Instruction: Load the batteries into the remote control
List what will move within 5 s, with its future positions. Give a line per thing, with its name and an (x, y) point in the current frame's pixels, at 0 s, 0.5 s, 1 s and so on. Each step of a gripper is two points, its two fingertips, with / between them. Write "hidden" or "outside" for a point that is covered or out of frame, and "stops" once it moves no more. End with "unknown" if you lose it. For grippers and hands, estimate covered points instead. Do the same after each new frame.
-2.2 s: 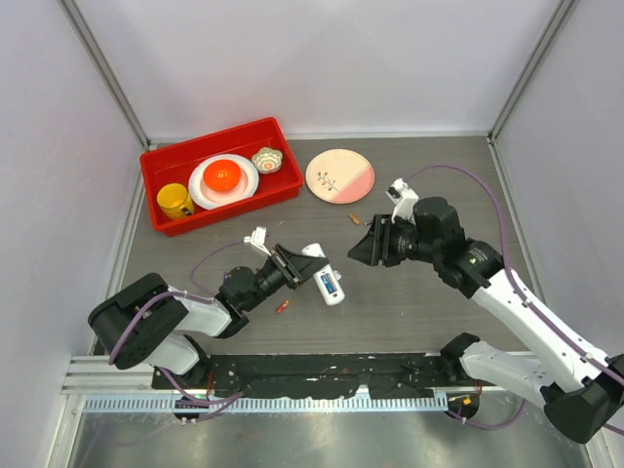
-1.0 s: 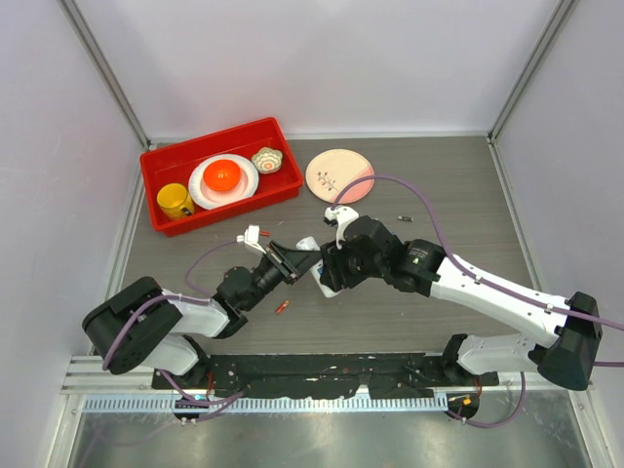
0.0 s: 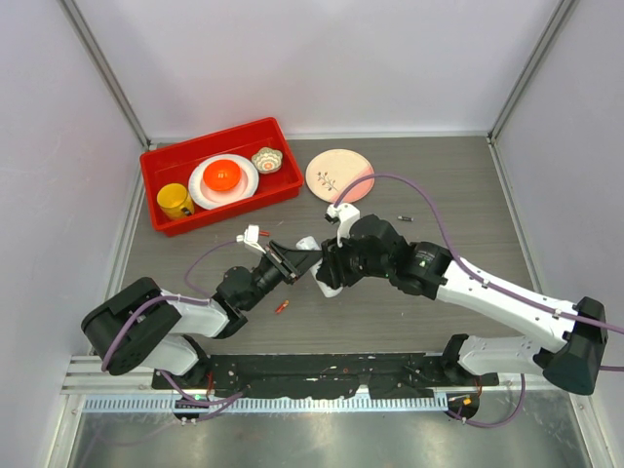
white remote control: (319, 267) (317, 267) (318, 268) (319, 270) (309, 272) (295, 273) (294, 277) (298, 279) (308, 281) (316, 281) (318, 278)
blue battery: hidden hidden (324, 277) (328, 272) (353, 259) (366, 278) hidden hidden hidden (336, 278) (327, 290)
robot's left gripper: (320, 253)/(322, 251) (320, 253)/(322, 251) (320, 254)/(322, 252) (319, 256)/(321, 254) (310, 261)/(311, 260) (293, 259)/(294, 259) (293, 263)/(294, 262) (295, 265)/(296, 264) (301, 263)/(303, 262) (318, 268)/(319, 266) (321, 264)/(322, 263)
robot's right gripper: (317, 277)/(328, 269) (319, 282)/(327, 277) (323, 280)/(326, 278) (326, 276)/(329, 274) (360, 258)/(363, 258) (364, 278)/(367, 276) (356, 277)/(369, 274) (361, 278)/(367, 276) (367, 271)/(368, 271) (342, 287)/(343, 287) (334, 298)/(335, 298)

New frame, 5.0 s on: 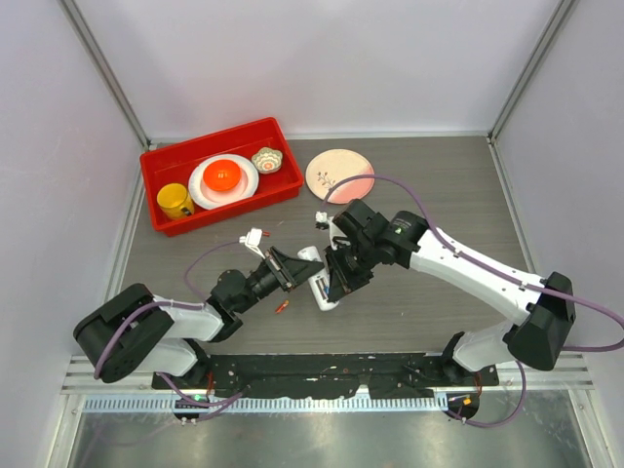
robot's right gripper: (333, 299)/(334, 298) (326, 297)/(327, 296) (321, 292)/(322, 291) (320, 291)/(321, 291) (319, 291)/(323, 290) (318, 291)/(324, 288) (315, 287)/(324, 283) (319, 287)/(329, 284) (321, 280)/(334, 275) (334, 272)/(355, 263) (325, 284)/(339, 279)

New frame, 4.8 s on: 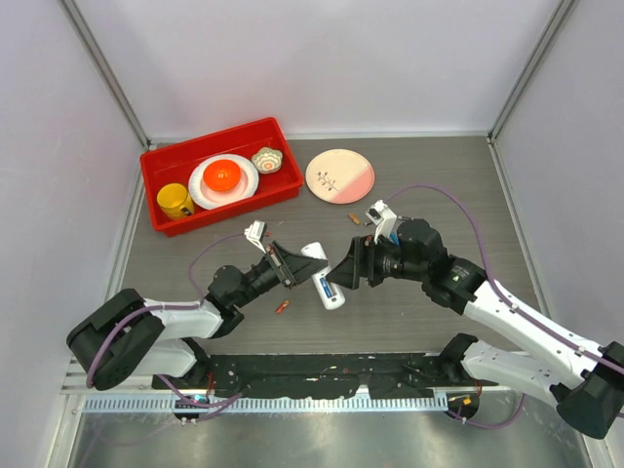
white remote control: (323, 276) (325, 274) (325, 274) (324, 274) (324, 274) (321, 270) (318, 267) (315, 268) (313, 269) stops
blue battery: (326, 287) (328, 286) (328, 286) (327, 286) (327, 285) (323, 282) (320, 279) (316, 280) (313, 282) (310, 284) (309, 287)
robot's left gripper: (326, 262)/(326, 261) (328, 260)/(328, 258) (328, 260)/(328, 258) (328, 260)/(328, 259) (328, 260)/(328, 258) (326, 255)/(326, 254) stops
robot's right gripper: (327, 277)/(346, 270) (323, 283)/(334, 279) (324, 283)/(331, 280) (325, 283)/(331, 282) (325, 282)/(330, 281) (321, 280)/(327, 279) (316, 277)/(322, 277) (313, 277)/(319, 277) (310, 277)/(316, 278) stops

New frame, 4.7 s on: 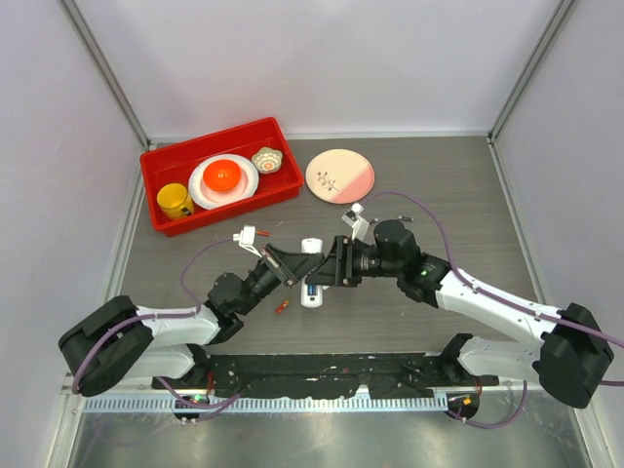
robot's left gripper: (322, 255)/(323, 254) (318, 253)/(318, 253) (308, 246)/(309, 246) (310, 246)/(310, 246) (310, 248)/(310, 247) (310, 256)/(311, 255) (312, 264)/(314, 261) (322, 268)/(322, 266) stops
robot's right gripper: (306, 281)/(315, 281) (307, 279)/(318, 278) (307, 283)/(316, 282) (307, 280)/(311, 279) (309, 279)/(311, 279) (320, 281)/(322, 281) (325, 284)/(328, 284) (326, 288)/(329, 288) (324, 287)/(330, 285) (324, 289)/(331, 287) (325, 292)/(331, 290)

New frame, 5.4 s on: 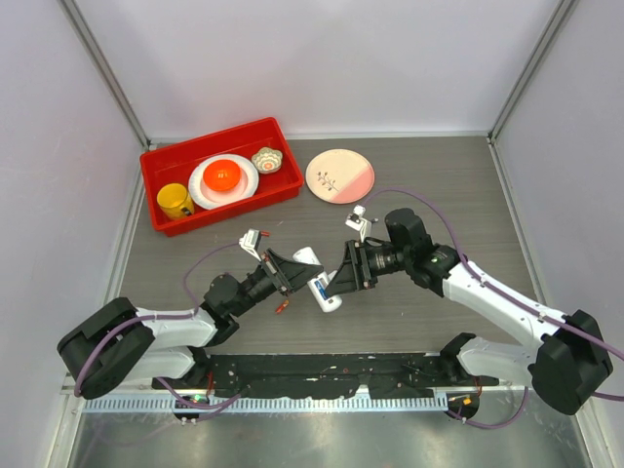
white remote control: (317, 280) (317, 280) (317, 281) (316, 281) (314, 280) (313, 279) (312, 279) (311, 280) (311, 281) (311, 282) (296, 276)
blue battery: (321, 290) (321, 290) (320, 291) (319, 290) (316, 289) (315, 289) (314, 290) (312, 292) (313, 294) (313, 294) (298, 288)
robot's left gripper: (322, 268)/(322, 266) (321, 268)/(322, 267) (321, 270)/(322, 268) (321, 269)/(321, 268) (319, 266)/(320, 264) (319, 265)/(320, 263) (319, 265)/(319, 264) (317, 266)/(318, 265) (319, 268)/(319, 267) (318, 268)/(319, 267) (304, 259)/(305, 259)
robot's right gripper: (325, 293)/(332, 292) (325, 293)/(331, 292) (323, 295)/(329, 294) (322, 294)/(327, 294) (318, 292)/(324, 292) (316, 291)/(321, 292) (314, 287)/(322, 288) (317, 276)/(325, 276) (311, 291)/(318, 290) (308, 290)/(317, 289) (344, 244)/(360, 245)

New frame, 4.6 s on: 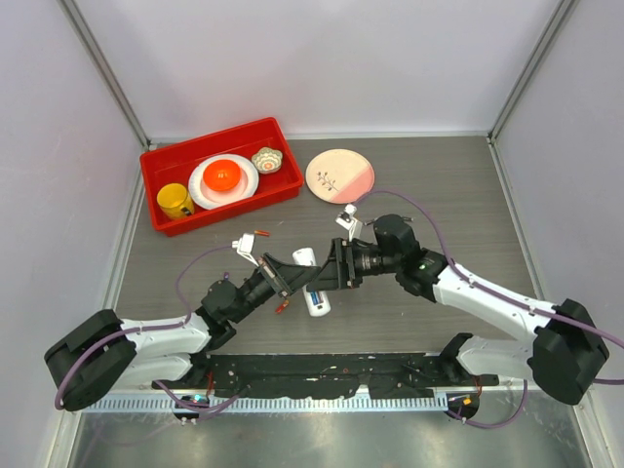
white remote control: (311, 282) (290, 273) (280, 282) (281, 285) (281, 285) (284, 286) stops
blue battery: (313, 294) (292, 285) (281, 294) (282, 296) stops
orange battery: hidden (354, 218) hidden hidden hidden hidden (358, 263) hidden hidden (365, 276) (360, 277)
robot's left gripper: (318, 267)/(319, 267) (295, 258)/(295, 257) (287, 269)/(288, 268) (287, 271)/(288, 270) (288, 271)/(288, 270) (289, 271)/(290, 270) (296, 274)/(296, 273) stops
robot's right gripper: (308, 287)/(318, 286) (356, 249)/(375, 251) (349, 223)/(366, 220) (351, 221)/(364, 219) (354, 220)/(358, 220) (355, 237)/(357, 237) (358, 270)/(360, 269) (365, 277)/(367, 276) (359, 276)/(371, 274) (358, 270)/(366, 268) (360, 270)/(364, 269)

